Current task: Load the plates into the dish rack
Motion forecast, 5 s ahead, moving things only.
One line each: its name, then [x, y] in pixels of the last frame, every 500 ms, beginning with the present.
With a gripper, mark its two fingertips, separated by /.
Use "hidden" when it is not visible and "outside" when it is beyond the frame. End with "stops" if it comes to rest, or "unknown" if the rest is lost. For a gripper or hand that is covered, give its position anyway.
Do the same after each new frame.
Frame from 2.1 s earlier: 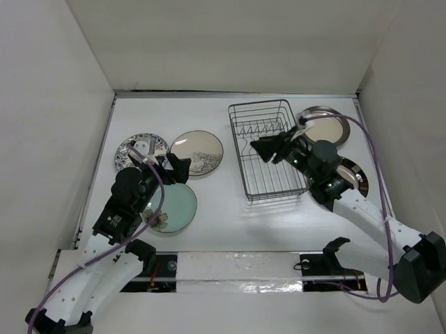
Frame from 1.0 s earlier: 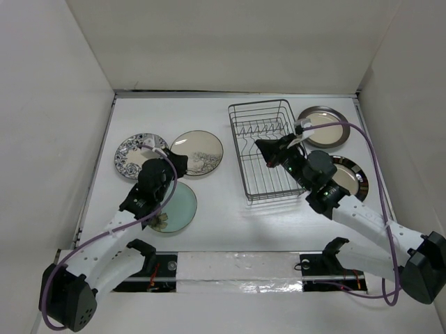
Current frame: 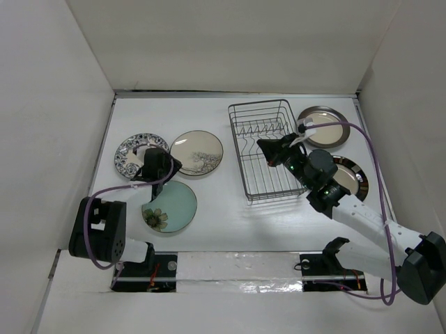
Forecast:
cream plate with tree pattern: [197, 153] [198, 152] [200, 151] [199, 153] [203, 154] [211, 153] [217, 152] [214, 154] [208, 158] [198, 150] [202, 148]
robot's left gripper: [170, 170]/[178, 161] [176, 166]/[184, 159] [180, 164]/[181, 163] [175, 157]/[176, 156] [183, 162]/[184, 161] [189, 160]/[194, 156] [199, 161]/[202, 157] [202, 161]/[203, 160] [191, 165]/[192, 164] [177, 160]/[178, 159] [177, 151]/[179, 151]
robot's right gripper: [258, 139]/[258, 139] [259, 139]/[259, 139] [259, 138]/[259, 138] [260, 138]/[260, 138] [258, 139]/[258, 139] [258, 139]/[258, 139] [260, 138]/[260, 138] [260, 138]/[260, 138] [259, 138]/[259, 138] [245, 147]/[256, 142] [226, 153]/[241, 146]

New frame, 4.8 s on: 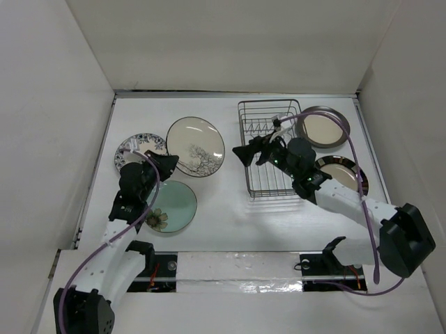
cream plate with tree pattern: [195, 147] [210, 149] [216, 148] [225, 145] [268, 105] [272, 107] [261, 122] [255, 128] stops
robot's left gripper: [175, 156]/[177, 155] [186, 155]/[187, 155] [190, 152]/[191, 152] [170, 139]/[180, 140] [156, 144]/[161, 144] [157, 145]/[161, 145] [156, 144]/[162, 144] [157, 144]/[165, 144] [157, 146]/[169, 143] [140, 158]/[151, 143] [136, 183]/[140, 169]
robot's right gripper: [232, 149]/[247, 141] [224, 153]/[237, 145] [231, 143]/[231, 143] [241, 138]/[241, 138] [280, 106]/[280, 106] [283, 104]/[283, 104] [270, 115]/[270, 115] [261, 124]/[262, 124] [255, 124]/[278, 124] [282, 140]/[286, 140] [283, 141]/[291, 141]

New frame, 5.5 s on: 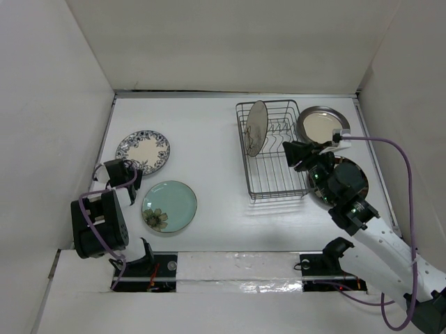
blue floral-rimmed plate: [143, 153] [146, 147] [163, 142] [183, 140] [193, 142] [231, 125] [287, 99] [304, 107] [286, 113] [272, 117] [267, 125]
robot's left gripper: [139, 174]/[140, 170] [136, 167]/[137, 165] [140, 155]/[141, 154] [163, 155]/[164, 154] [170, 156]/[170, 155] [171, 155]/[173, 152] [171, 153]/[174, 150] [180, 146]/[188, 145] [164, 152]/[177, 150] [164, 155]/[177, 154] [168, 159]/[181, 158]
robot's right gripper: [284, 141]/[291, 140] [286, 142]/[288, 142] [234, 148]/[248, 141] [210, 142]/[227, 135] [208, 139]/[216, 136] [216, 135]/[218, 135] [296, 92]/[298, 93] [319, 110]/[322, 111] [289, 106]/[292, 106] [282, 111]/[285, 111] [271, 121]/[274, 121]

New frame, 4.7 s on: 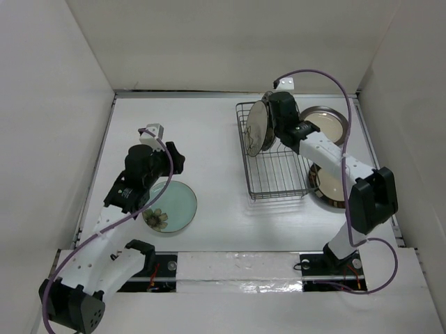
teal plate with flower: [169, 207] [169, 207] [169, 207] [169, 207] [168, 206] [165, 205] [162, 203] [205, 162] [273, 113] [314, 97] [285, 114]
robot's left gripper: [170, 157]/[183, 157] [169, 159]/[182, 159] [165, 150]/[172, 150] [161, 148]/[164, 148] [161, 149]/[169, 149] [161, 149]/[169, 149] [156, 148]/[164, 149] [138, 150]/[146, 149] [150, 149]/[158, 148] [154, 148]/[162, 148] [154, 148]/[163, 148]
robot's right gripper: [276, 114]/[279, 114] [269, 119]/[276, 119] [279, 102]/[291, 103] [192, 155]/[199, 149] [186, 189]/[195, 184] [182, 199]/[184, 198] [178, 193]/[178, 193] [202, 127]/[202, 127] [309, 87]/[309, 87] [334, 103]/[334, 103] [303, 109]/[303, 109]

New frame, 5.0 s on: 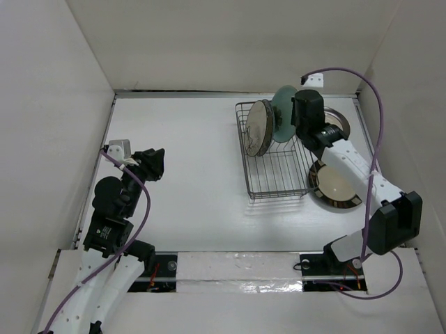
teal plate with flower: [285, 114] [285, 117] [282, 116] [280, 115] [277, 121] [272, 126] stops
robot's right gripper: [303, 109]/[303, 109] [301, 110]/[301, 110] [295, 108]/[295, 108] [292, 106]/[292, 106] [289, 114]/[289, 114] [281, 123]/[287, 123] [318, 115]/[318, 115] [345, 125]/[355, 135] [336, 133]/[344, 145] [338, 136]/[338, 136] [340, 127]/[340, 127]

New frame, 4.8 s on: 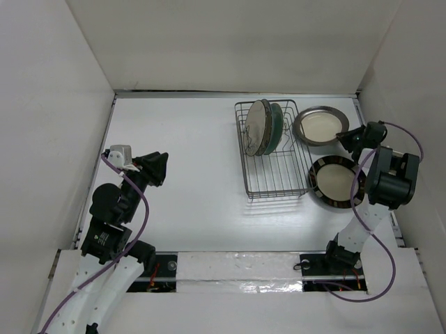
cream plate with silver rim: [321, 126] [328, 108] [310, 96] [292, 108] [284, 113] [282, 113] [279, 121] [278, 125] stops
plate with dark striped rim: [339, 182] [339, 182] [339, 182] [339, 182] [339, 182] [339, 182] [339, 182] [339, 182] [339, 182] [339, 182] [335, 167]
robot's left gripper: [160, 151]/[167, 152] [160, 151]/[167, 152] [160, 151]/[167, 152] [160, 152]/[167, 152] [160, 152]/[168, 152] [160, 152]/[168, 152] [160, 152]/[168, 152] [162, 152]/[169, 153] [164, 153]/[171, 155] [167, 157]/[174, 159] [167, 157]/[174, 159]
robot's right gripper: [338, 134]/[338, 134] [347, 115]/[347, 115] [327, 97]/[327, 97] [306, 104]/[306, 104] [295, 110]/[295, 110] [291, 112]/[291, 112] [281, 109]/[289, 110] [289, 106]/[302, 108] [348, 157]/[349, 158] [336, 174]/[339, 178] [329, 148]/[331, 151]

